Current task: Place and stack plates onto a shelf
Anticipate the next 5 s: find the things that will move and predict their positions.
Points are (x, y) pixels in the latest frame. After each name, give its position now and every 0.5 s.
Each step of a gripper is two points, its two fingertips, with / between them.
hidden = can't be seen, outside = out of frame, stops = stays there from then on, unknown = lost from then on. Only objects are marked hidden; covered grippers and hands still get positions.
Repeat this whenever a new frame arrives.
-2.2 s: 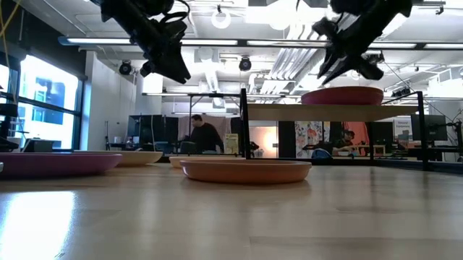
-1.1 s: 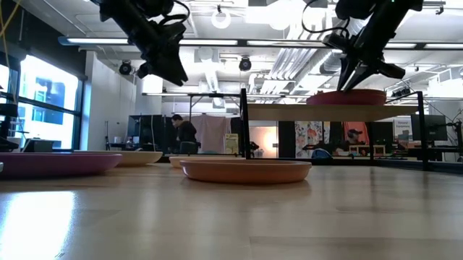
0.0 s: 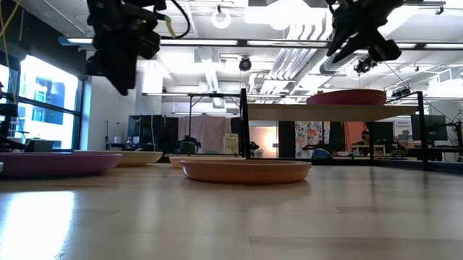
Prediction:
purple plate: (45, 164) (45, 164) (45, 164) (45, 164) (45, 164) (48, 161) (68, 145) (142, 102) (195, 73) (217, 66) (238, 58)
robot's left gripper: (126, 95)/(132, 89) (88, 87)/(94, 81) (66, 99)/(70, 95) (63, 136)/(67, 135) (52, 163)/(56, 166) (47, 174)/(48, 176) (58, 148)/(58, 148) (108, 96)/(107, 96) (168, 73)/(168, 73) (193, 62)/(193, 62) (200, 59)/(200, 59)
robot's right gripper: (328, 57)/(331, 61) (333, 51)/(336, 55) (337, 53)/(340, 56) (342, 70)/(346, 74) (341, 70)/(345, 73) (335, 65)/(339, 69) (337, 64)/(341, 68) (332, 67)/(335, 71) (310, 72)/(319, 81) (277, 55)/(282, 65) (279, 43)/(285, 51)

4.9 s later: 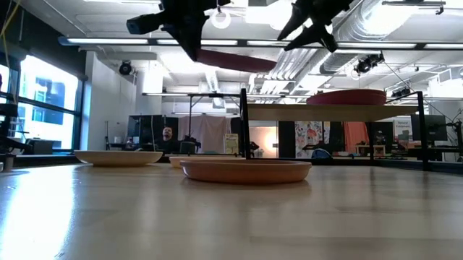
purple plate: (234, 61) (248, 53) (253, 52) (256, 51) (270, 55) (289, 58) (325, 58) (340, 62) (345, 65) (349, 58) (354, 48)
robot's left gripper: (197, 60)/(197, 60) (209, 55)/(209, 55) (217, 52)/(217, 53) (221, 51)/(219, 52) (221, 51)/(216, 57) (213, 39)/(210, 46) (192, 44)/(190, 49) (171, 44)/(172, 48) (163, 52)/(165, 55) (161, 55)/(162, 58) (160, 56)/(162, 58)
robot's right gripper: (277, 41)/(283, 49) (279, 53)/(285, 60) (284, 58)/(284, 59) (284, 59)/(285, 59) (289, 62)/(289, 62) (319, 56)/(319, 56) (358, 54)/(358, 54) (374, 58)/(374, 58) (379, 58)/(379, 58) (383, 55)/(383, 55) (392, 41)/(392, 41)

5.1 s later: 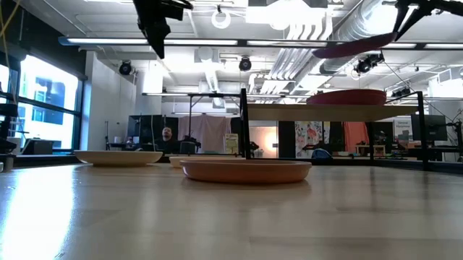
purple plate: (354, 46) (353, 53) (351, 62) (346, 77) (344, 86) (347, 89) (347, 90) (344, 92) (342, 93) stops
robot's left gripper: (160, 56)/(162, 58) (161, 56)/(163, 58) (162, 56)/(164, 59) (162, 56)/(164, 59) (162, 56)/(164, 59) (162, 56)/(164, 59) (162, 56)/(164, 59) (162, 56)/(164, 59) (162, 56)/(164, 59) (161, 60)/(163, 61) (139, 90)/(141, 91)
robot's right gripper: (392, 40)/(392, 40) (395, 41)/(395, 41) (393, 69)/(393, 69) (378, 81)/(378, 81) (378, 85)/(378, 85) (379, 86)/(379, 86) (376, 83)/(383, 87) (376, 80)/(383, 84) (369, 86)/(376, 90) (367, 78)/(373, 82) (334, 37)/(337, 45)

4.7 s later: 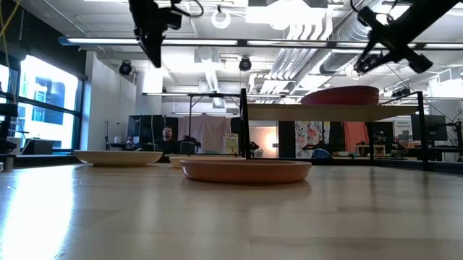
cream plate: (119, 158) (119, 158) (119, 158) (119, 158) (119, 158) (119, 158) (117, 158) (104, 151) (114, 123) (143, 85) (143, 57)
robot's left gripper: (158, 68)/(159, 68) (131, 101)/(133, 101) (118, 129)/(122, 130) (130, 133)/(133, 133) (133, 142)/(136, 143) (127, 155)/(129, 157) (125, 160)/(125, 161) (108, 153)/(108, 153) (102, 120)/(102, 120) (107, 80)/(107, 80) (100, 28)/(100, 28)
robot's right gripper: (355, 69)/(361, 74) (328, 28)/(331, 37) (323, 27)/(326, 37) (319, 37)/(322, 47) (318, 38)/(322, 48) (318, 37)/(321, 47) (318, 38)/(321, 47) (317, 38)/(320, 48) (312, 33)/(316, 43) (296, 3)/(298, 15) outside/(267, 2)

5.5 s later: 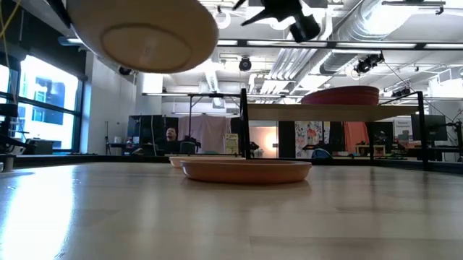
cream plate: (142, 27) (151, 31) (161, 35) (167, 38) (168, 39) (177, 39) (217, 34) (266, 28) (302, 38) (328, 60) (343, 77)
robot's left gripper: (76, 26)/(76, 26) (91, 46)/(91, 46) (95, 45)/(95, 45) (103, 41)/(103, 41) (110, 40)/(99, 42) (107, 45)/(92, 47) (118, 24)/(107, 27) (125, 11)/(116, 13) (143, 25)/(137, 28) (157, 46)/(155, 50) (161, 55)/(158, 58)
robot's right gripper: (235, 10)/(242, 22) (220, 41)/(228, 51) (224, 53)/(232, 62) (228, 59)/(229, 60) (229, 60)/(229, 60) (234, 57)/(234, 57) (282, 59)/(282, 59) (304, 38)/(304, 38) (337, 38)/(337, 38) (363, 59)/(363, 59) (378, 75)/(378, 75)

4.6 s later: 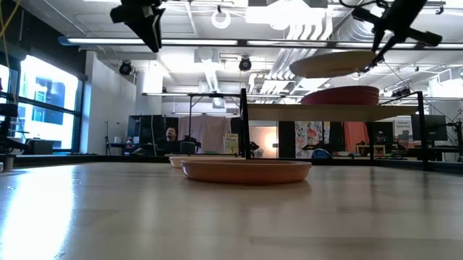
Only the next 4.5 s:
cream plate: (333, 64) (341, 78) (337, 84) (337, 87) (339, 87) (342, 89) stops
robot's left gripper: (160, 48)/(157, 52) (160, 56)/(158, 59) (160, 60)/(158, 63) (161, 61)/(159, 64) (162, 61)/(160, 64) (162, 61)/(160, 64) (162, 61)/(160, 64) (159, 70)/(157, 70) (137, 68)/(135, 65) (101, 87)/(97, 86)
robot's right gripper: (368, 64)/(368, 64) (377, 76)/(377, 76) (370, 86)/(370, 86) (370, 86)/(371, 86) (366, 84)/(373, 87) (377, 87)/(386, 89) (374, 75)/(382, 78) (327, 27)/(331, 35) (328, 12)/(334, 22) (388, 26)/(392, 37)

